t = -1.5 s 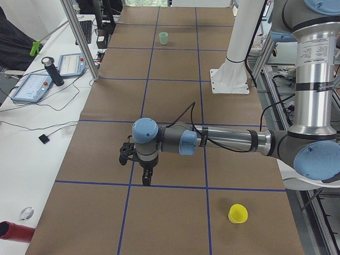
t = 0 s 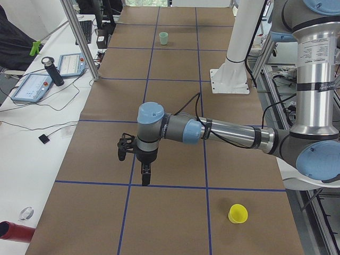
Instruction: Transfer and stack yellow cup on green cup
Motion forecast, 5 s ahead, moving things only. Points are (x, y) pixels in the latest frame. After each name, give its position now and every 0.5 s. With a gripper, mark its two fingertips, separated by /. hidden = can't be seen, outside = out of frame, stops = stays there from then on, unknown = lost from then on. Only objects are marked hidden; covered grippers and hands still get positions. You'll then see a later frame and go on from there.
robot's left gripper: (145, 185)/(145, 167) (151, 179)/(146, 165) (170, 179)/(160, 168) (176, 177)/(163, 167) (189, 178)/(172, 173) (206, 179)/(188, 179) (220, 186)/(201, 191) (227, 193)/(210, 201) (230, 200)/(214, 210) (235, 202)/(220, 213) (239, 200)/(225, 212)

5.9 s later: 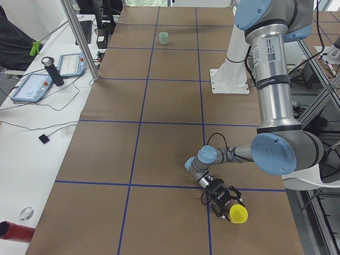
yellow cup: (237, 214) (238, 214) (238, 215) (240, 215) (242, 215) (237, 212) (217, 202) (196, 193) (164, 168) (137, 135) (129, 100)
robot's left gripper: (244, 208)/(231, 221) (246, 210)/(233, 224) (247, 211)/(235, 225) (248, 213)/(237, 224) (250, 215)/(240, 226) (255, 214)/(245, 224) (248, 206)/(236, 215) (211, 197)/(197, 203) (170, 176)/(158, 177) (139, 141)/(129, 138) (130, 107)/(125, 99)

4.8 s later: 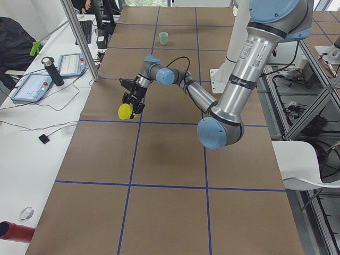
yellow cup: (126, 111) (132, 84) (143, 72) (154, 61) (162, 56) (165, 56) (169, 57) (170, 56) stops
robot's left gripper: (131, 119)/(124, 114) (133, 91)/(131, 83) (145, 70)/(148, 63) (153, 61)/(158, 54) (159, 60)/(165, 54) (163, 64)/(168, 58) (165, 61)/(172, 56) (168, 58)/(175, 54) (168, 62)/(175, 57) stops
robot's right gripper: (173, 4)/outside (173, 5)/(173, 1) (173, 5)/(173, 2) (169, 8)/(169, 5) (160, 23)/(158, 20) (158, 33)/(156, 30) (157, 37)/(154, 35) (159, 41)/(156, 39) (162, 44)/(159, 43) (165, 47)/(162, 46) (168, 51)/(166, 50)

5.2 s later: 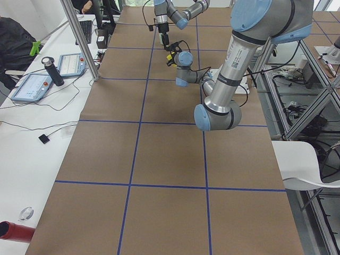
yellow cup: (172, 58) (173, 58) (173, 57) (173, 56) (173, 56) (173, 56) (173, 56) (173, 56) (172, 55) (168, 51) (164, 48)
robot's left gripper: (170, 62)/(177, 57) (170, 60)/(178, 56) (171, 60)/(179, 55) (171, 59)/(179, 55) (171, 59)/(179, 54) (171, 59)/(179, 54) (171, 59)/(179, 54) (171, 58)/(179, 54) (171, 58)/(180, 51) stops
robot's right gripper: (168, 51)/(166, 51) (168, 52)/(166, 51) (169, 53)/(167, 53) (170, 55)/(169, 54) (171, 55)/(171, 55) (172, 56)/(171, 55) (172, 56)/(171, 55) (172, 55)/(172, 55) (172, 55)/(172, 55) (173, 54)/(173, 54) (168, 50)/(168, 50)

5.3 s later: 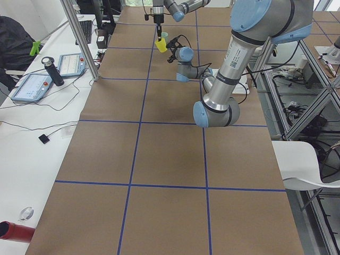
yellow cup: (161, 45) (160, 37) (159, 29) (160, 25) (162, 28) (163, 30) (163, 31) (163, 32) (163, 34) stops
robot's left gripper: (170, 58)/(179, 50) (166, 64)/(174, 56) (162, 68)/(170, 60) (161, 69)/(169, 60) (161, 69)/(169, 60) (161, 69)/(169, 61) (161, 69)/(169, 61) (161, 70)/(169, 61) (161, 70)/(169, 61) (157, 73)/(165, 65) (139, 86)/(147, 76)
robot's right gripper: (159, 42)/(159, 42) (151, 28)/(151, 28) (156, 23)/(156, 23) (159, 23)/(159, 22) (161, 26)/(161, 25) (162, 27)/(161, 27) (162, 28)/(161, 28) (162, 29)/(162, 29) (162, 32)/(161, 28) (161, 29)/(159, 23) (159, 21)/(159, 16)

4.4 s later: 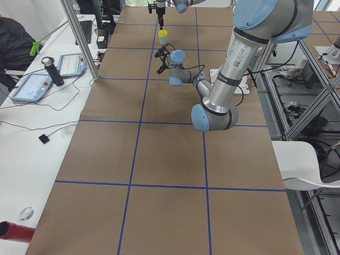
robot's left gripper: (159, 71)/(167, 63) (144, 83)/(151, 74) (126, 98)/(135, 89) (122, 127)/(132, 117) (118, 152)/(130, 139) (120, 170)/(131, 154) (133, 184)/(141, 166) (134, 185)/(141, 166) (136, 186)/(142, 167) (141, 188)/(146, 169) (146, 188)/(151, 169)
robot's right gripper: (161, 31)/(160, 25) (159, 23)/(159, 17) (160, 16)/(159, 11) (161, 8)/(160, 4) (165, 6)/(164, 2) (167, 5)/(166, 1) (170, 6)/(170, 2) (170, 3)/outside stops

